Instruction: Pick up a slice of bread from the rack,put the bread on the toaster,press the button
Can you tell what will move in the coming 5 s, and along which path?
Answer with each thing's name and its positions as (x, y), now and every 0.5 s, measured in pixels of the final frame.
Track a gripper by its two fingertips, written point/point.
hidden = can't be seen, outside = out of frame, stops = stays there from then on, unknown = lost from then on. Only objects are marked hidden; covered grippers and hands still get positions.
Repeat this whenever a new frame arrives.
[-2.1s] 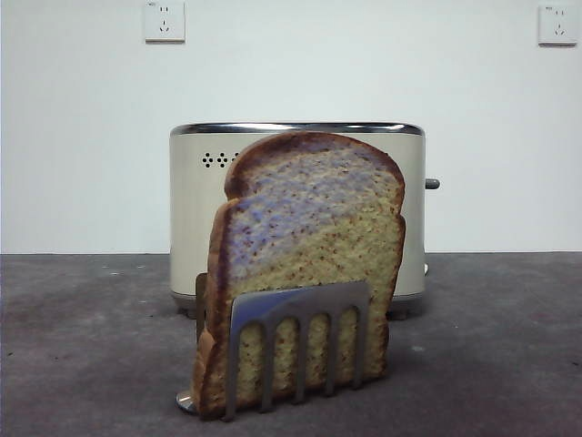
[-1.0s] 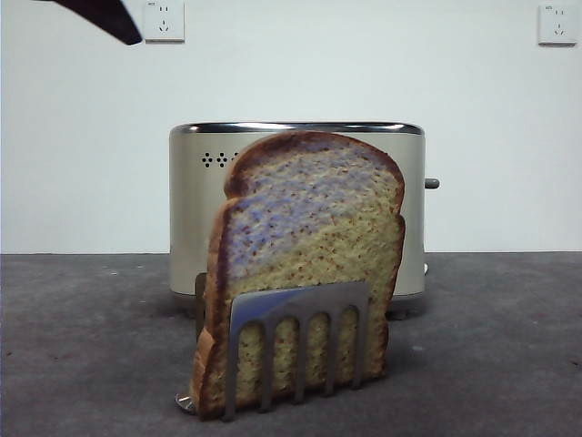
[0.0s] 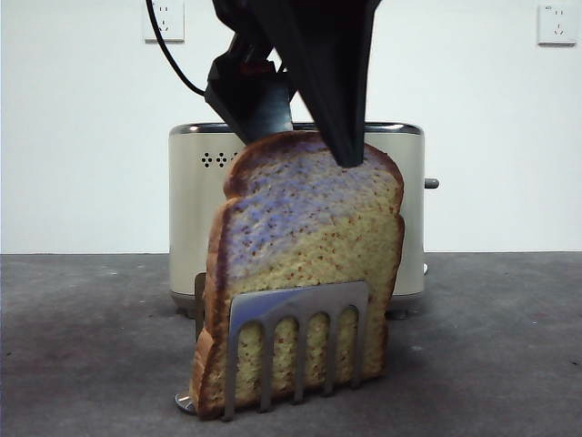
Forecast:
slice of bread: (301, 272) (293, 260) (301, 175) (363, 3) (294, 0) (296, 45) (286, 72) (286, 115) (299, 135) (306, 135) (306, 135)
left gripper: (275, 168)/(350, 164) (293, 165)/(309, 167) (277, 145)/(291, 146) outside outside outside (266, 42)/(267, 39) (273, 77)/(275, 76) (288, 97)/(291, 97) (292, 97)/(295, 97) outside

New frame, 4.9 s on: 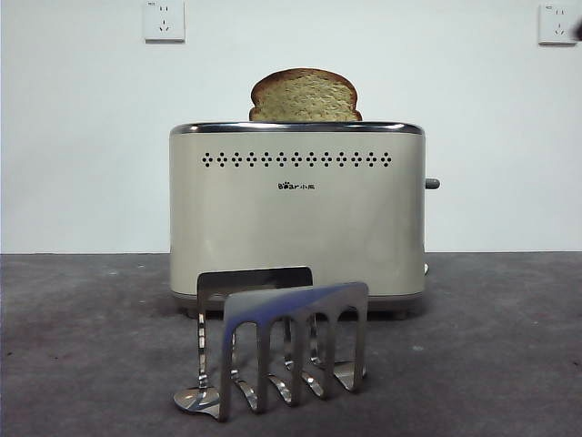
slice of bread: (306, 135) (306, 135) (306, 135) (306, 135) (306, 137) (306, 161) (305, 168) (305, 180) (305, 185) (305, 185) (305, 173)
gray toaster lever: (432, 184) (432, 184) (432, 184) (432, 184) (432, 186) (432, 207) (432, 214) (431, 227) (431, 237) (431, 236) (431, 222)
right gripper: (573, 33)/(574, 37) (467, 80)/(468, 85) (431, 124)/(432, 128) (421, 151)/(424, 155) (425, 176)/(427, 179) (427, 196)/(430, 200) (428, 203)/(431, 207) (424, 215)/(427, 220) (420, 224)/(423, 229) (421, 224)/(424, 228) (425, 203)/(427, 208)

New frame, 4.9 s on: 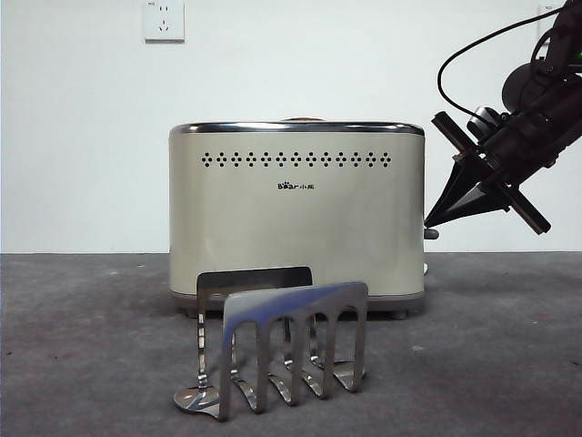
slice of bread: (305, 184) (306, 139) stops
gray toaster lever: (431, 234) (432, 187) stops
right gripper: (424, 223)/(426, 228) (427, 145)/(429, 148) outside outside outside outside outside outside outside outside outside

